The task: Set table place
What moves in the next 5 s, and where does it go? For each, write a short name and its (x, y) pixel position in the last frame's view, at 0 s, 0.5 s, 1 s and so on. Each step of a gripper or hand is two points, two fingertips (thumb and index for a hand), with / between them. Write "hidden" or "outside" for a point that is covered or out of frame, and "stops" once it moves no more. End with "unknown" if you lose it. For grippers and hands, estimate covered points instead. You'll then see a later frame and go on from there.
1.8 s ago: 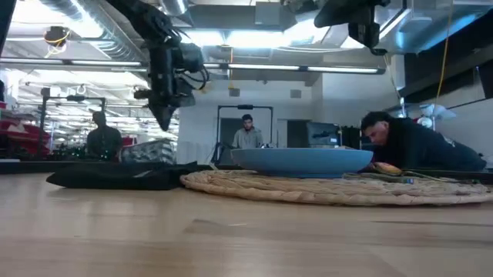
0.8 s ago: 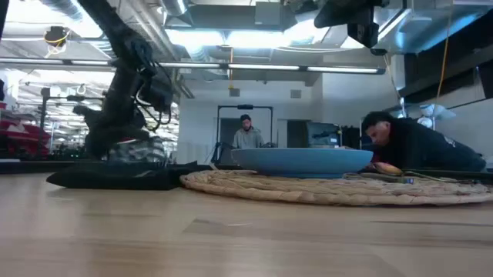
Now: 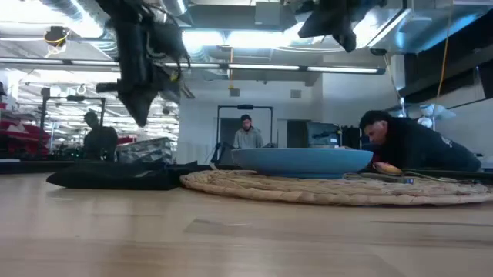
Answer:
clear drinking glass: (144, 154) (143, 154) (141, 153) (141, 153) (153, 154) (163, 154) (169, 155) stops
left gripper: (141, 128)/(143, 126) (118, 102)/(121, 102) (96, 137)/(99, 136) (94, 154)/(98, 154) (119, 158)/(123, 156) (132, 157)/(134, 155) (137, 155)/(139, 154) (132, 158)/(135, 155) (135, 155)/(138, 154) (140, 151)/(142, 149) (131, 148)/(133, 147)
right gripper: (298, 33)/(300, 37) (242, 76)/(243, 81) (189, 83)/(193, 92) (190, 98)/(194, 105) (188, 111)/(192, 117) (187, 116)/(192, 123) (188, 115)/(195, 124) (193, 107)/(202, 120) (192, 115)/(200, 127) (189, 114)/(199, 128) (188, 119)/(199, 133)

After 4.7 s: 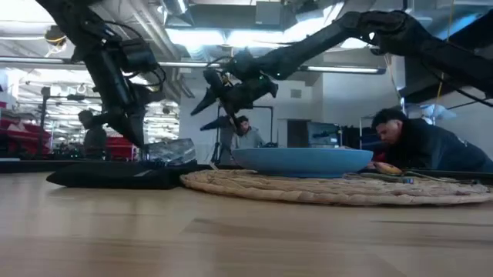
clear drinking glass: (169, 155) (167, 155) (175, 155) (180, 155) (183, 155) (187, 155) (196, 155) (195, 155) stops
left gripper: (141, 148)/(143, 147) (124, 148)/(127, 147) (144, 158)/(147, 156) (159, 158)/(162, 155) (170, 155)/(172, 152) (180, 152)/(182, 148) (190, 148)/(193, 144) (191, 147)/(195, 144) (193, 145)/(197, 142) (191, 146)/(195, 142) (179, 141)/(183, 139)
right gripper: (190, 115)/(200, 129) (187, 121)/(198, 136) (189, 127)/(201, 141) (200, 129)/(210, 142) (213, 131)/(218, 143) (218, 127)/(225, 139) (216, 122)/(221, 138) (212, 123)/(219, 139) (209, 125)/(218, 138) (210, 129)/(218, 139) (213, 137)/(217, 140)

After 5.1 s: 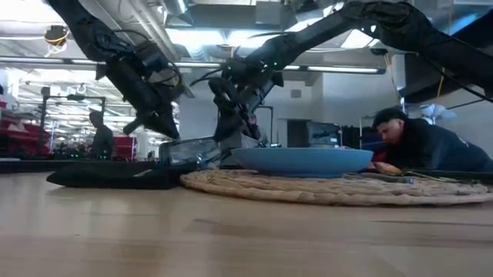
clear drinking glass: (191, 154) (210, 145) (246, 148) (247, 153) stops
left gripper: (176, 140)/(180, 138) (166, 110)/(169, 108) (158, 109)/(161, 106) (152, 114)/(155, 111) stops
right gripper: (214, 139)/(216, 141) (219, 122)/(222, 125) (246, 114)/(248, 115) (252, 116)/(257, 120) (256, 119)/(262, 124) (255, 121)/(260, 125) (249, 134)/(252, 139) (252, 142)/(257, 147) (254, 141)/(259, 146) (247, 138)/(253, 145) (247, 142)/(255, 149)
human hand: outside outside outside outside outside outside (410, 68)/(399, 100) (438, 77)/(424, 111) outside (423, 83)/(402, 143) (461, 122)/(429, 184)

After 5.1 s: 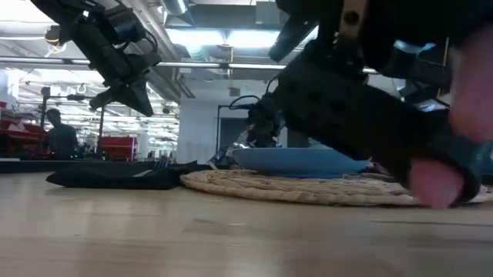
clear drinking glass: (246, 155) (241, 155) (250, 152) (277, 142) (299, 145) (294, 148) (293, 148) (302, 145) (318, 144) (332, 145) (341, 147)
right gripper: (247, 142)/(256, 150) (254, 149)/(258, 152) (260, 143)/(263, 146) (279, 122)/(282, 123) (297, 118)/(299, 118) (288, 122)/(291, 122) (292, 138)/(296, 137) (309, 142)/(314, 139) (329, 144)/(333, 141) (344, 146)/(349, 142) (353, 143)/(357, 140)

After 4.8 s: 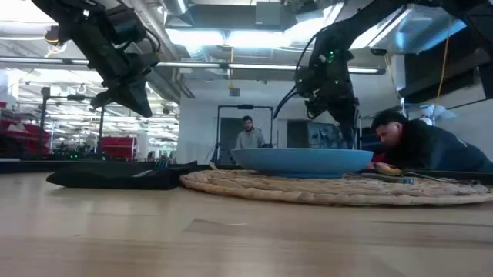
clear drinking glass: (339, 146) (344, 148) (344, 148) (352, 143) (358, 142) (357, 143) (356, 144) (360, 146) (365, 148) stops
right gripper: (350, 145)/(354, 142) (359, 140)/(362, 138) (337, 138)/(343, 137) (352, 139)/(357, 136) (358, 138)/(363, 136) (356, 138)/(362, 136) (353, 138)/(359, 136) (363, 143)/(370, 141) (364, 143)/(373, 140) stops

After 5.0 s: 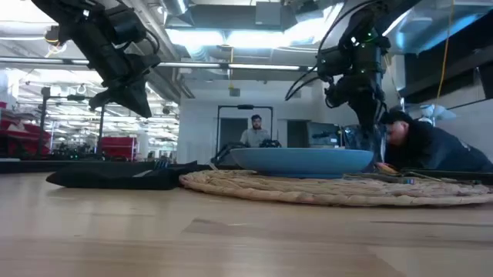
left gripper: (149, 118)/(152, 115) (149, 118)/(152, 115) (149, 118)/(152, 115) (162, 89)/(165, 87) (176, 61)/(178, 58) (180, 40)/(181, 37) (145, 52)/(145, 48) (130, 65)/(130, 62) (127, 70)/(127, 66) (129, 73)/(129, 70) (129, 76)/(129, 72)
right gripper: (365, 140)/(374, 138) (364, 138)/(372, 135) (366, 132)/(372, 129) (364, 104)/(369, 103) (362, 76)/(365, 78) (364, 54)/(367, 57) (383, 52)/(385, 56) (379, 78)/(381, 82) (379, 90)/(381, 93) (380, 88)/(383, 92) (376, 95)/(378, 99)

